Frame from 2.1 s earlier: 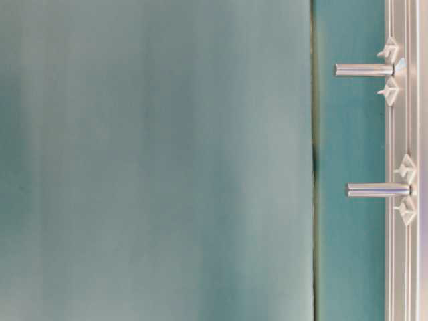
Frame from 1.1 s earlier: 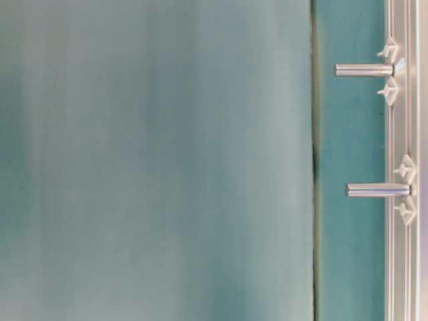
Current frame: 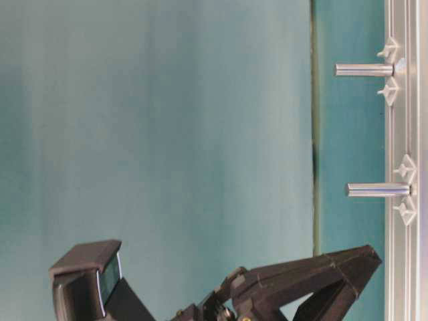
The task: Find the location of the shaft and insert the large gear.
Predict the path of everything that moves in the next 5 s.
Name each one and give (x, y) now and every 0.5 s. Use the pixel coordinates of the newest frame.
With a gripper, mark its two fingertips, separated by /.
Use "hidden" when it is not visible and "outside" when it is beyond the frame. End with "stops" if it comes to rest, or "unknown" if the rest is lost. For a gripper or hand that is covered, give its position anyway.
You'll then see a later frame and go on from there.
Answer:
robot's left gripper: (359, 251)/(362, 253) (398, 244)/(401, 246) outside outside outside outside outside outside outside outside outside

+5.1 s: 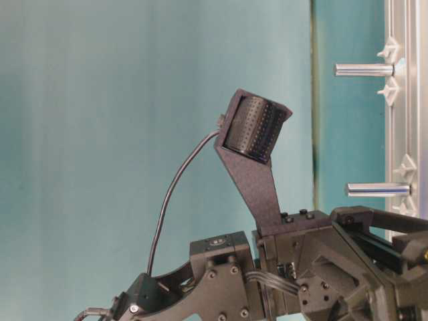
large blue gear: hidden hidden hidden hidden hidden hidden hidden (385, 163) (301, 115) (285, 91) (290, 65)
robot's left gripper: outside outside outside outside outside outside outside (333, 147)/(367, 148) (247, 109)/(261, 103) (245, 81)/(259, 74) (257, 63)/(273, 54)

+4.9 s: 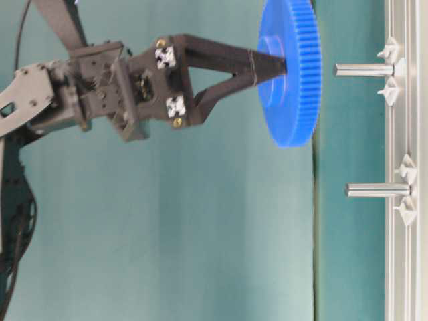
large blue gear: (290, 67) (300, 61) (301, 59) (312, 60) (326, 62) (331, 64) (336, 62) (336, 65) (336, 68) stops
robot's left gripper: (257, 63)/(273, 54) (268, 61)/(285, 53) (268, 57)/(285, 49) (273, 57)/(291, 49) (292, 58)/(312, 50) (304, 68)/(326, 59) (313, 63)/(338, 55) (310, 73)/(333, 66) (307, 84)/(328, 77) (302, 80)/(323, 74) (302, 77)/(323, 71)

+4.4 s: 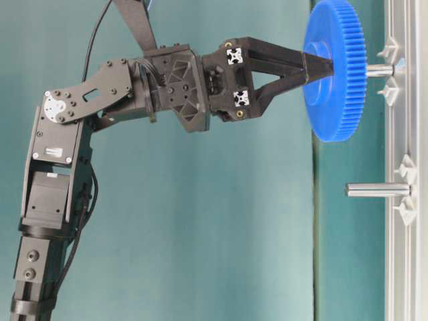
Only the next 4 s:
large blue gear: (336, 70) (335, 69) (335, 68) (336, 68) (338, 68) (378, 68) stops
robot's left gripper: (304, 82)/(326, 76) (302, 78)/(323, 71) (299, 74)/(321, 67) (296, 72)/(320, 63) (298, 71)/(322, 62) (293, 69)/(315, 60) (289, 68)/(311, 59) (269, 63)/(289, 54) (260, 63)/(279, 54)

